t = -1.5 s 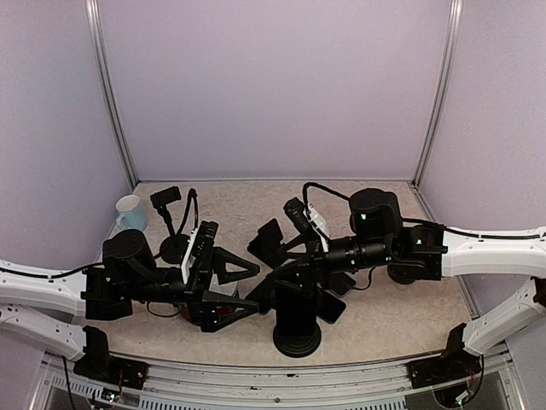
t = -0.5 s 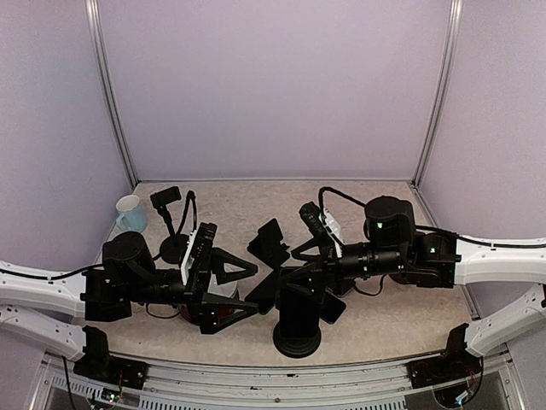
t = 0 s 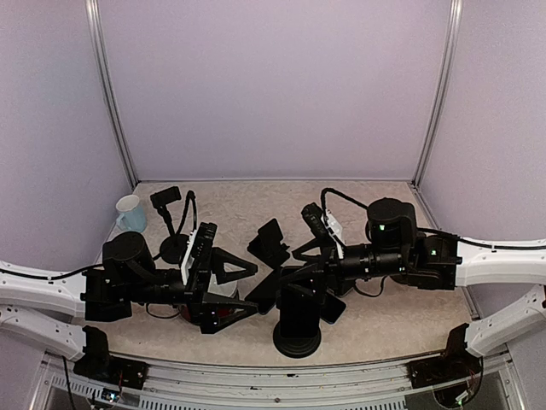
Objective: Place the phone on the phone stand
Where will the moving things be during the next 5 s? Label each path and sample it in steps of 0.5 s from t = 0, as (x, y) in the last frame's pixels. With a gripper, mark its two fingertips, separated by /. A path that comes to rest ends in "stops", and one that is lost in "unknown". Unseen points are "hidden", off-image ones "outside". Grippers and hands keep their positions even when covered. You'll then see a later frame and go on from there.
black smartphone: (299, 308) (298, 306) (297, 304) (295, 298) (294, 291) (293, 293) (297, 282) (312, 250) (344, 190) (366, 164) (380, 149)
black round-base clamp phone stand: (298, 325) (297, 323) (297, 321) (296, 318) (295, 314) (295, 315) (298, 308) (311, 282) (342, 224) (364, 197) (377, 180)
robot's left gripper: (257, 269)/(257, 307) (256, 269)/(256, 307) (254, 265)/(254, 303) (255, 266)/(255, 304) (256, 267)/(257, 305) (259, 271)/(261, 308) (259, 272)/(261, 310) (260, 274)/(262, 312) (259, 275)/(261, 313) (253, 272)/(254, 311) (233, 265)/(231, 307)
robot's right gripper: (282, 281)/(294, 255) (283, 278)/(297, 252) (288, 273)/(296, 255) (297, 261)/(298, 257) (293, 269)/(298, 257) (299, 269)/(300, 267) (299, 269)/(299, 266) (315, 220)/(316, 217) (354, 160)/(356, 159) (392, 138)/(394, 137) (391, 127)/(393, 127)

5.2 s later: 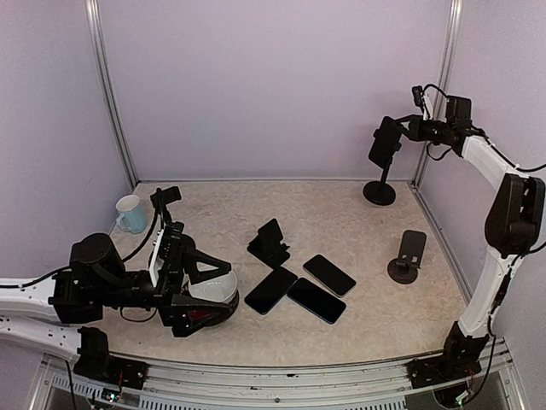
black smartphone: (386, 143) (388, 153) (390, 159) stops
black round-base clamp phone stand: (382, 173) (386, 181) (386, 185) stops
robot's left gripper: (230, 267)/(229, 308) (217, 267)/(219, 305) (224, 273)/(229, 308) (222, 270)/(225, 306) (227, 273)/(229, 310) (229, 275)/(230, 313) (229, 274)/(229, 312) (226, 273)/(227, 311) (229, 278)/(232, 316) (260, 275)/(274, 305) (296, 244)/(321, 261)
robot's right gripper: (394, 123)/(396, 123) (396, 134)/(398, 134) (399, 140)/(401, 140) (396, 138)/(408, 139) (387, 155)/(404, 154) (376, 214)/(388, 205) (367, 225)/(380, 210) (357, 243)/(359, 236) (345, 227)/(351, 209) (334, 222)/(332, 192) (347, 219)/(335, 192)

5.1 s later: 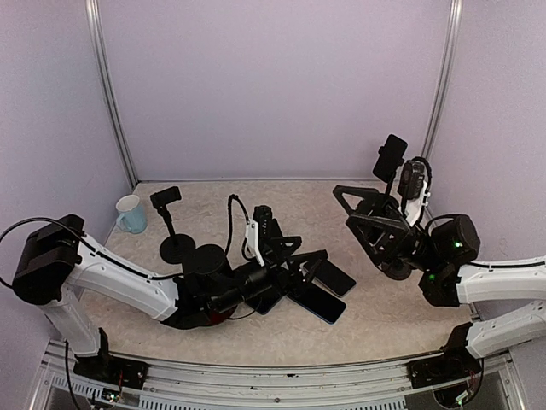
robot's left gripper: (301, 240)/(326, 254) (316, 237)/(327, 240) (318, 244)/(325, 243) (318, 249)/(325, 248) (308, 242)/(315, 247) (275, 231)/(298, 230) (246, 229)/(279, 226) (238, 237)/(273, 236) (230, 249)/(267, 253) (218, 238)/(256, 241) (208, 242)/(245, 243)
robot's right gripper: (350, 219)/(335, 191) (357, 220)/(333, 185) (346, 231)/(317, 194) (343, 238)/(313, 201) (343, 247)/(314, 207) (350, 228)/(334, 188) (331, 217)/(333, 190) (326, 211)/(338, 191) (321, 226)/(340, 210) (311, 239)/(339, 225) (310, 279)/(338, 259)

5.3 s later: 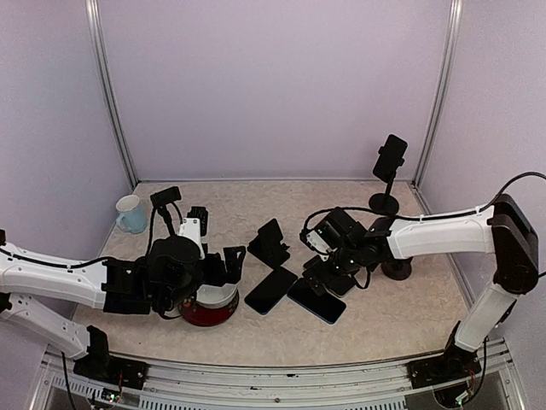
black smartphone with silver edge: (329, 275) (329, 275) (331, 275) (332, 274) (330, 273) (328, 257) (317, 236) (304, 233) (294, 241) (284, 248) (279, 259)
robot's left gripper: (208, 247)/(244, 249) (204, 256)/(240, 259) (206, 258)/(241, 261) (208, 259)/(244, 262) (210, 259)/(245, 262) (213, 263)/(247, 266) (244, 274)/(276, 286) (271, 268)/(301, 283) (272, 267)/(296, 279) (282, 275)/(286, 278) (272, 278)/(275, 279)
robot's right gripper: (308, 283)/(334, 262) (312, 279)/(337, 261) (314, 279)/(339, 261) (318, 278)/(338, 264) (316, 277)/(333, 264) (312, 265)/(330, 252) (309, 226)/(331, 217) (283, 233)/(308, 224) (269, 243)/(295, 235) (267, 247)/(295, 240) (266, 244)/(303, 231)

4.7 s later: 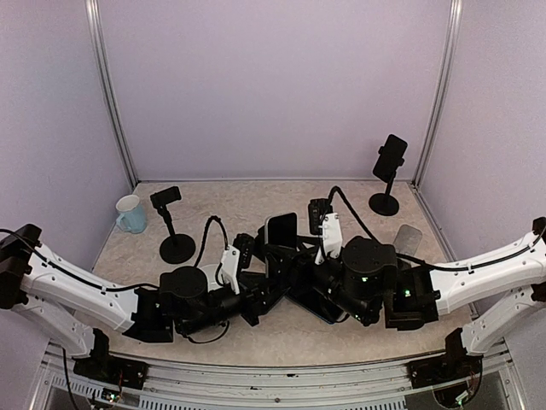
black smartphone with silver edge: (281, 250) (278, 263) (275, 276) (276, 281) (278, 284) (279, 286) (277, 287) (277, 290) (280, 295) (280, 294) (286, 290)
robot's left gripper: (281, 277)/(284, 279) (268, 282)/(270, 284) (270, 299)/(271, 303) (277, 320)/(277, 324) (280, 320)/(280, 324) (280, 315)/(281, 318) (276, 315)/(277, 319) (275, 315)/(276, 319) (278, 322)/(279, 326) (278, 321)/(279, 325) (277, 314)/(278, 327)
robot's right gripper: (266, 249)/(294, 241) (280, 232)/(316, 217) (289, 257)/(308, 224) (262, 300)/(266, 259) (256, 297)/(256, 266) (255, 287)/(256, 266) (259, 290)/(257, 258) (278, 275)/(273, 240) (258, 285)/(256, 261) (258, 279)/(256, 271) (258, 278)/(258, 276)

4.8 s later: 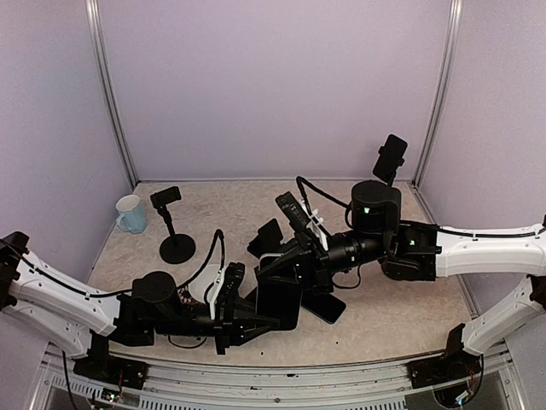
black smartphone with silver edge: (280, 292) (295, 286) (307, 281) (304, 283) (306, 287) (308, 288) stops
robot's left gripper: (278, 319)/(278, 323) (264, 286)/(267, 325) (179, 215)/(201, 229) (117, 208)/(143, 199) (125, 220)/(142, 208) (138, 213)/(150, 206) (143, 212)/(155, 206) (147, 213)/(158, 207) (150, 207)/(159, 202) (155, 203)/(159, 201) (156, 199)/(160, 198)
robot's right gripper: (257, 277)/(257, 275) (271, 265)/(271, 264) (290, 261)/(290, 259) (287, 264)/(287, 262) (287, 269)/(288, 267) (291, 268)/(291, 267) stops

